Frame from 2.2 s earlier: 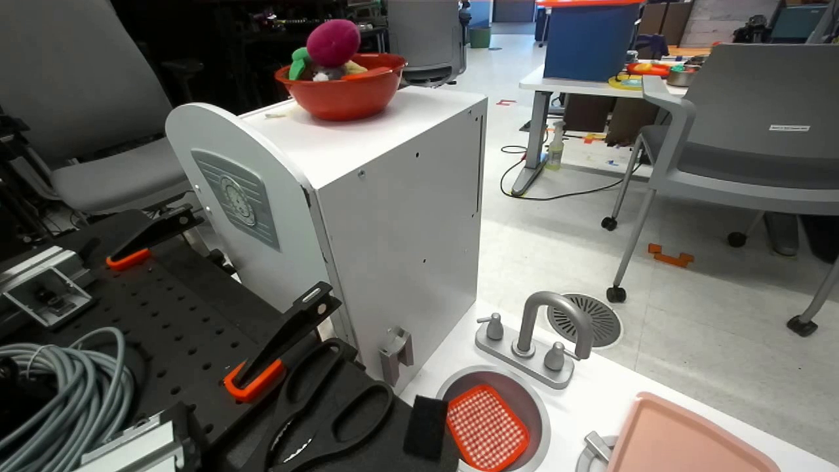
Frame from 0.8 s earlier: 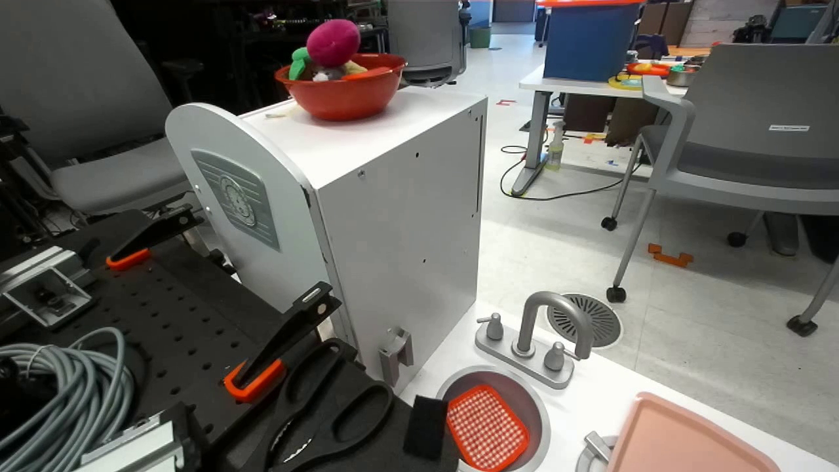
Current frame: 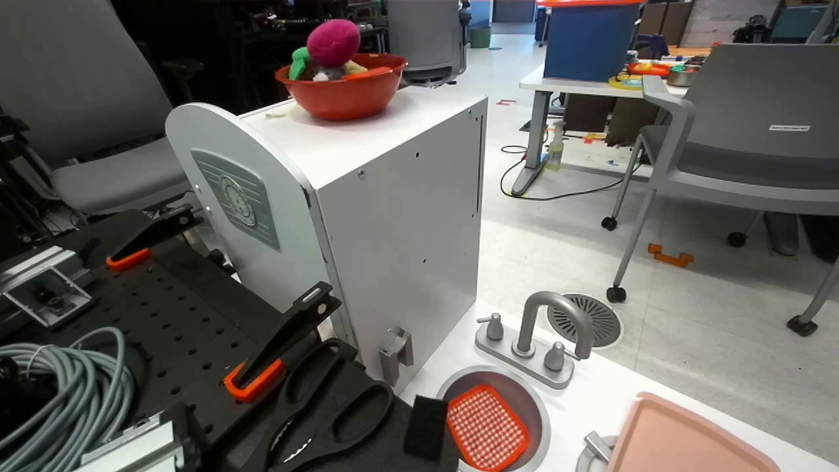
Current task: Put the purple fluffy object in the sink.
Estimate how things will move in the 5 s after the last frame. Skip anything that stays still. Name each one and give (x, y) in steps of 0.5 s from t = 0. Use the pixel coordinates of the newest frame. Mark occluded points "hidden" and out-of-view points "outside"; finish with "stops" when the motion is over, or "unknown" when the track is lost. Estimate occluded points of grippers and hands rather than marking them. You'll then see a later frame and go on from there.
purple plush radish with green leaves: (328, 46) (328, 46) (326, 47) (324, 49) (324, 43) (328, 19) hidden hidden hidden hidden hidden

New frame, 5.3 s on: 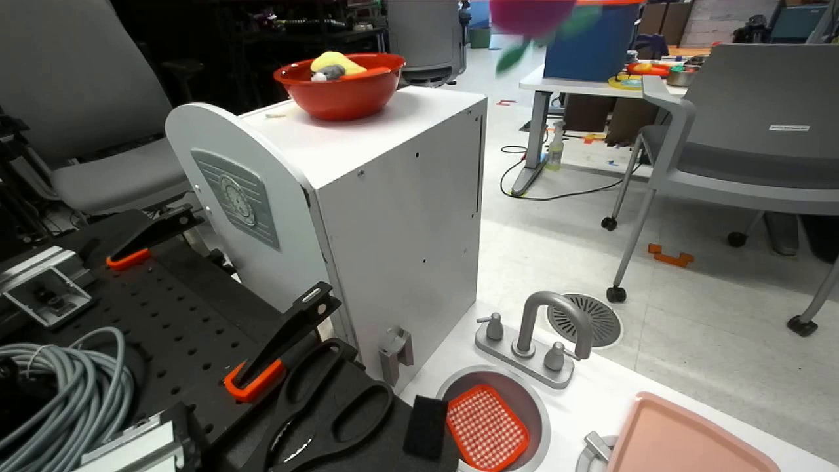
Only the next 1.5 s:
purple plush radish with green leaves: (537, 20) (520, 152) (502, 285) (485, 409)

